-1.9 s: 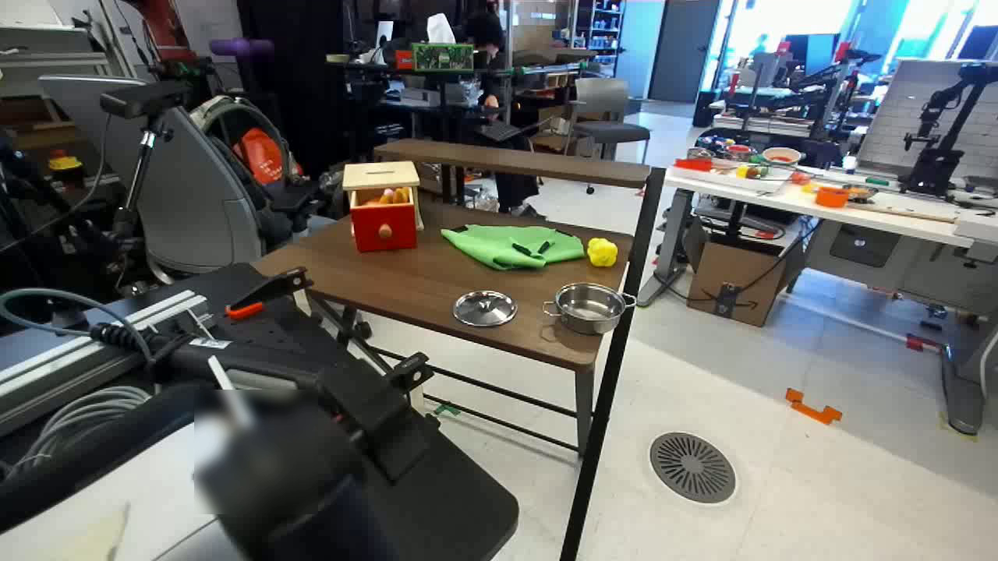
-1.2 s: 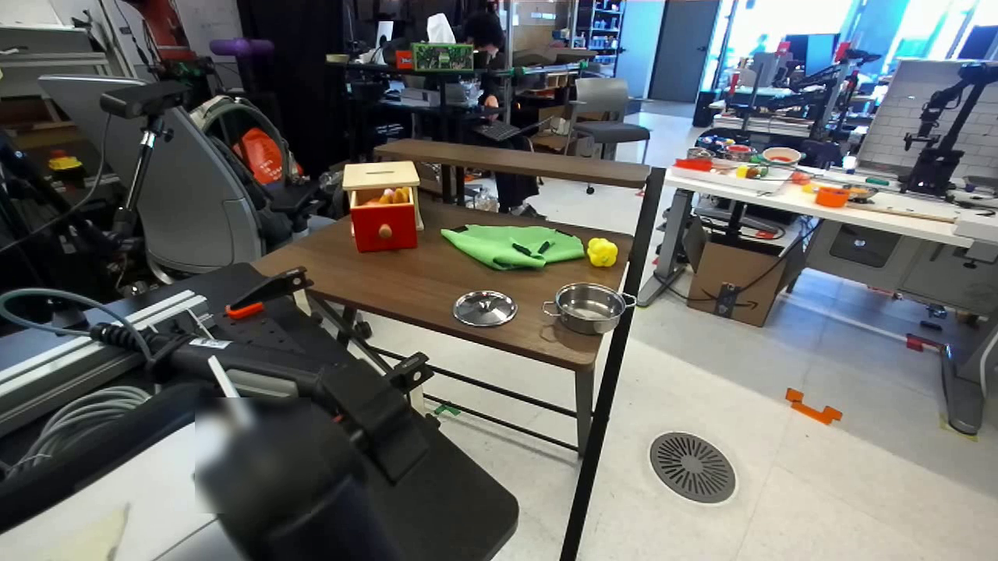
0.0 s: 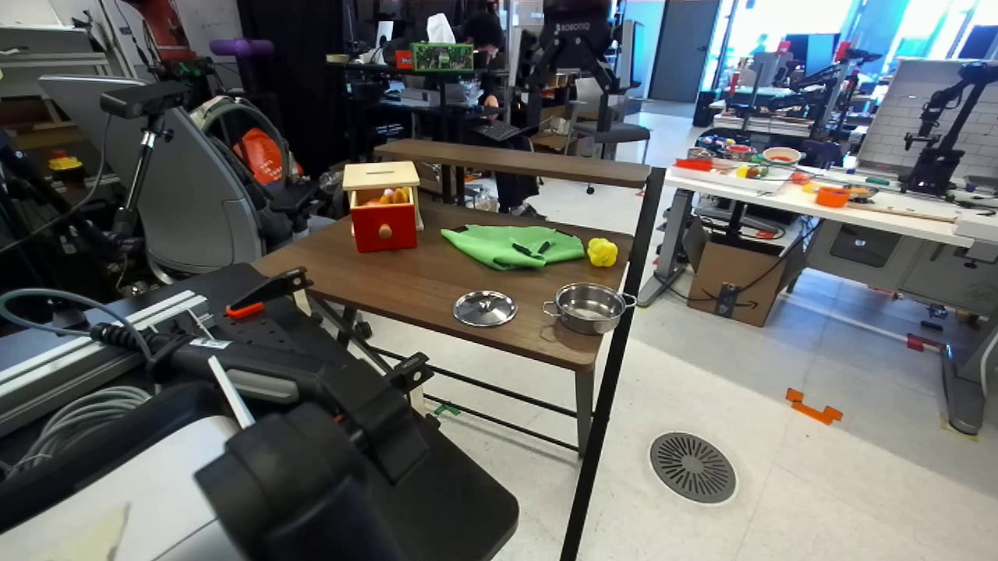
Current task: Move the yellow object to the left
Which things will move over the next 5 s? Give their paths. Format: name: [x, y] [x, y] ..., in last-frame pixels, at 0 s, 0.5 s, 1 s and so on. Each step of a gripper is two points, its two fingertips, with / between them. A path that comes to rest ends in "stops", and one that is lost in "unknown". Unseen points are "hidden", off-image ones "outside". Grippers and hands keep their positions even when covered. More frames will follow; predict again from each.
yellow toy bell pepper: [602, 252] [602, 252] [602, 252] [602, 252] [602, 252] [602, 252] [602, 252] [602, 252] [603, 252] [608, 243] [616, 223]
gripper: [604, 132]/[539, 128] [622, 147]/[559, 142] [640, 172]/[578, 171] [647, 213]/[592, 211] [635, 217]/[585, 212] [632, 230]/[583, 222] [630, 244]/[581, 233] [632, 249]/[584, 239] [619, 256]/[586, 249] [623, 256]/[598, 251] [640, 232]/[613, 229]

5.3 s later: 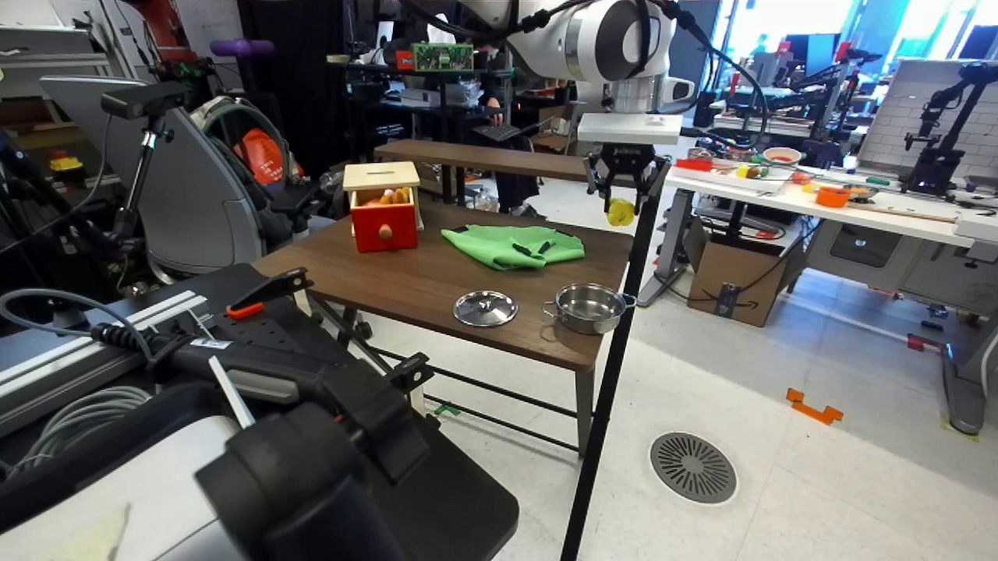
yellow toy bell pepper: [621, 212] [579, 190] [544, 189] [491, 204] [423, 232] [407, 247] [427, 251] [437, 255] [441, 258] [443, 265] [444, 274]
gripper: [637, 215]/[610, 213] [596, 191]/[571, 189] [561, 188]/[535, 187] [510, 202]/[484, 201] [442, 227]/[414, 226] [402, 254]/[372, 254] [446, 249]/[417, 250] [453, 250]/[424, 251] [459, 253]/[432, 252] [462, 266]/[433, 262] [481, 254]/[431, 249]

